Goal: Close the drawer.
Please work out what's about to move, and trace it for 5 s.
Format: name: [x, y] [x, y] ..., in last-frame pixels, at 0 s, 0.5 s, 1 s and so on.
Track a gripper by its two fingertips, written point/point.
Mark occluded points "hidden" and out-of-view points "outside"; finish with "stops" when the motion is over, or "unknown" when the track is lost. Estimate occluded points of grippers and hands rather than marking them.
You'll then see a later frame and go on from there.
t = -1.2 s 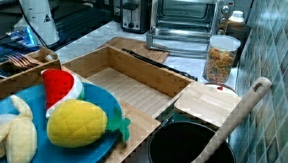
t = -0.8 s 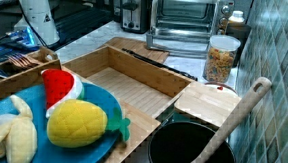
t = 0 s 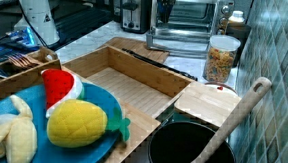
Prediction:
wooden drawer with black handle: [128, 82] [128, 82] [128, 82] [128, 82] [128, 82] [127, 83] [126, 84] [125, 84] [114, 92] [101, 100] [88, 109]
black robot gripper: [164, 23]/[166, 22] [161, 40]/[163, 39] [158, 56]/[160, 55] [160, 63]/[162, 61] [166, 62]/[168, 60] [165, 68]/[167, 66] [163, 69]/[165, 68] [161, 70]/[163, 69] [150, 78]/[153, 76] [138, 86]/[140, 85] [126, 95]/[128, 93]

